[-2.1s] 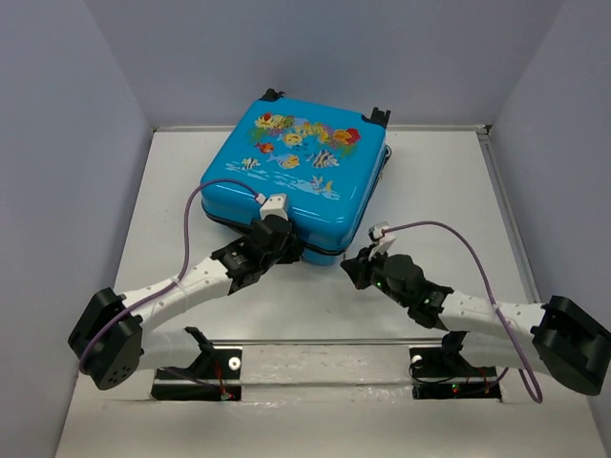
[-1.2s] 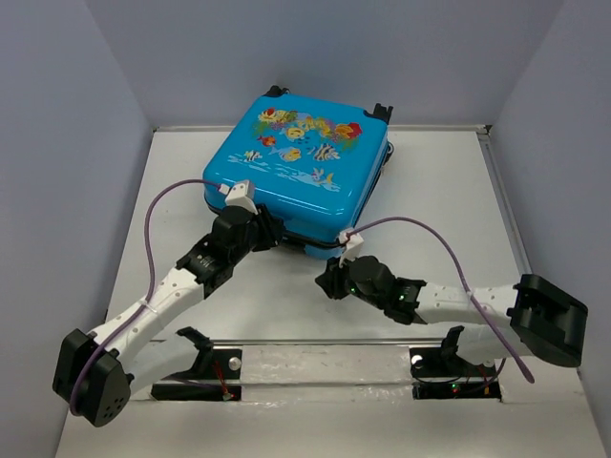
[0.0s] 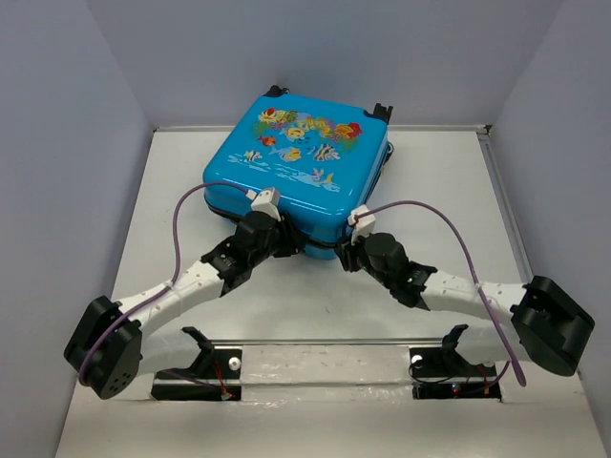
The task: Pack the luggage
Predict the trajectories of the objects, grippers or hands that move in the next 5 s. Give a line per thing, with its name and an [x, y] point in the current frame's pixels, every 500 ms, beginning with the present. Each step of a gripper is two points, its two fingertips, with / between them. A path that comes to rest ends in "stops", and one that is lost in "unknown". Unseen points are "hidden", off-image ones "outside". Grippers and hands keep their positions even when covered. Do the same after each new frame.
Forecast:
blue suitcase with fish print: [299, 172] [299, 171] [300, 170] [298, 170] [297, 171] [297, 172] [301, 175] [310, 182] [299, 184] stops
robot's left gripper: [298, 237]/[308, 236] [301, 235]/[311, 234] [308, 234]/[317, 233] [309, 233]/[317, 233] [240, 150]/[269, 143] [181, 158]/[200, 138] [215, 182]/[229, 164] [224, 216]/[237, 197] [219, 251]/[240, 234] [194, 157]/[219, 139] [203, 167]/[218, 146]
robot's right gripper: [336, 244]/[345, 240] [343, 243]/[343, 243] [338, 251]/[338, 251] [312, 249]/[312, 249] [319, 255]/[336, 248] [386, 199]/[389, 200] [370, 193]/[376, 195] [376, 186]/[382, 186] [364, 135]/[384, 138] [383, 145]/[387, 145] [340, 224]/[357, 214]

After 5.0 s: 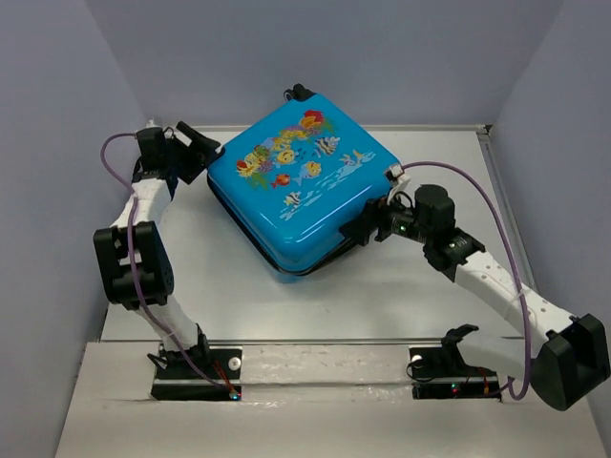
robot's left gripper: [204, 165]/[219, 144] [212, 155]/[218, 139] [207, 132]/[209, 118] [202, 122]/[207, 108] [201, 149]/[206, 135] [170, 147]/[184, 127] [223, 226]/[226, 224] [250, 248]/[252, 247] [256, 251]/[258, 250] [266, 257]/[268, 256] [268, 258]/[270, 257]
robot's right gripper: [339, 227]/[355, 217] [335, 234]/[351, 222] [338, 240]/[355, 227] [344, 240]/[362, 230] [372, 230]/[374, 229] [391, 221]/[401, 221] [386, 221]/[395, 219] [382, 208]/[389, 206] [382, 204]/[382, 204] [368, 220]/[368, 220] [305, 277]/[305, 277]

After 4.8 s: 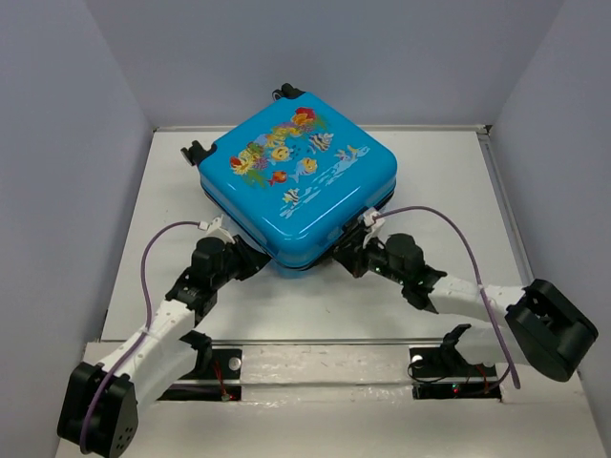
robot's left gripper: [266, 257]/[268, 256] [268, 262]/[270, 261] [247, 250]/[267, 243] [202, 174]/[223, 157] [197, 158]/[211, 137] [213, 149]/[220, 132] [203, 165]/[210, 148] [207, 217]/[215, 203] [221, 222]/[230, 210] [223, 217]/[233, 205] [224, 217]/[234, 205]
robot's right gripper: [332, 254]/[332, 254] [273, 276]/[273, 276] [283, 269]/[283, 269] [330, 277]/[341, 273] [349, 254]/[368, 255] [363, 239]/[382, 246] [365, 230]/[382, 237] [375, 176]/[392, 185] [397, 218]/[397, 218] [381, 240]/[390, 238] [377, 232]/[381, 230]

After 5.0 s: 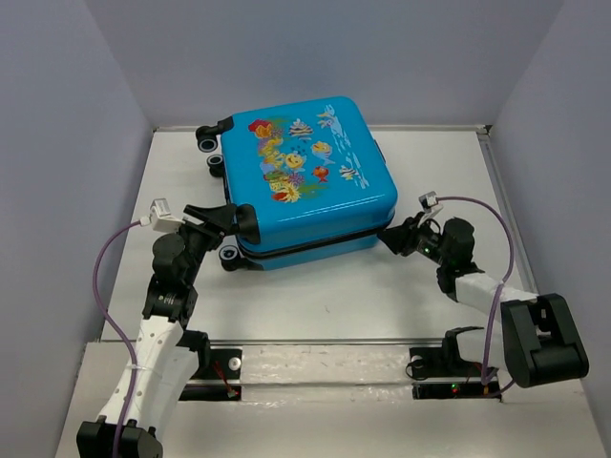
blue suitcase with fish print: [302, 183] [304, 181] [319, 183] [352, 178] [357, 179] [357, 179] [357, 176] [357, 167] [343, 158] [352, 171] [344, 176]
robot's left gripper: [223, 217]/[234, 205] [231, 216]/[242, 204] [266, 228]/[281, 222] [334, 227]/[353, 228] [207, 171]/[237, 165] [228, 174]/[257, 177] [254, 166]/[265, 169] [257, 170]/[273, 173] [263, 191]/[279, 189] [297, 221]/[309, 217] [289, 226]/[299, 221]
robot's right gripper: [377, 232]/[382, 230] [345, 242]/[345, 242] [277, 267]/[277, 267] [335, 265]/[335, 265] [341, 271]/[341, 271] [341, 272]/[341, 272] [341, 271]/[341, 271] [359, 243]/[359, 243] [366, 234]/[366, 234] [299, 238]/[299, 238] [275, 251]/[275, 251]

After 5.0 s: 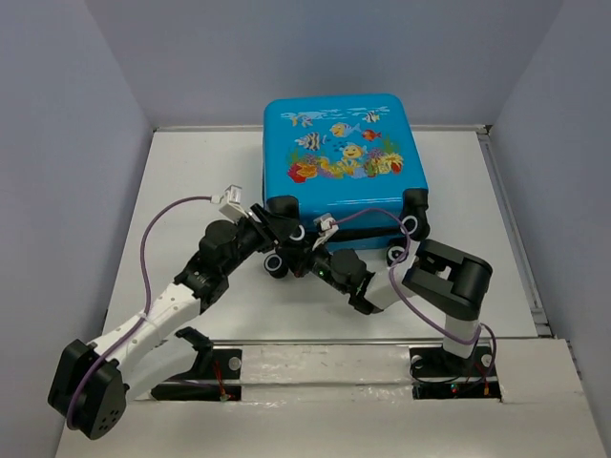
blue suitcase with fish print: [344, 177] [344, 171] [347, 184] [347, 184] [347, 185] [346, 187] [346, 187] [346, 187] [348, 190] stops
robot's left gripper: [289, 226]/[299, 221] [303, 222]/[313, 216] [310, 240]/[318, 236] [311, 240]/[319, 235] [309, 241]/[317, 236] [275, 252]/[281, 251] [294, 261]/[306, 261] [297, 257]/[299, 257] [278, 256]/[278, 256] [241, 214]/[241, 214] [281, 262]/[288, 263]
robot's right gripper: [275, 251]/[275, 251] [277, 253]/[284, 249] [304, 266]/[321, 251] [293, 256]/[314, 239] [295, 252]/[311, 240] [296, 248]/[310, 238] [295, 248]/[309, 238] [294, 248]/[308, 238] [305, 251]/[320, 240] [322, 259]/[336, 248] [321, 259]/[336, 248]

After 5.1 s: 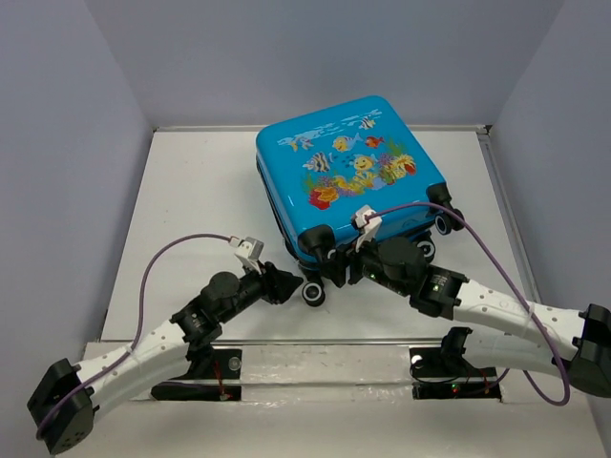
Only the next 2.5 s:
robot's left gripper: [290, 272]/[301, 276] [288, 259]/[302, 262] [288, 253]/[288, 253] [288, 238]/[288, 238] [220, 216]/[249, 206] [205, 227]/[233, 219]
robot's right gripper: [320, 259]/[335, 248] [319, 259]/[333, 248] [320, 258]/[334, 248] [323, 260]/[338, 250] [301, 258]/[315, 247] [325, 247]/[350, 223]

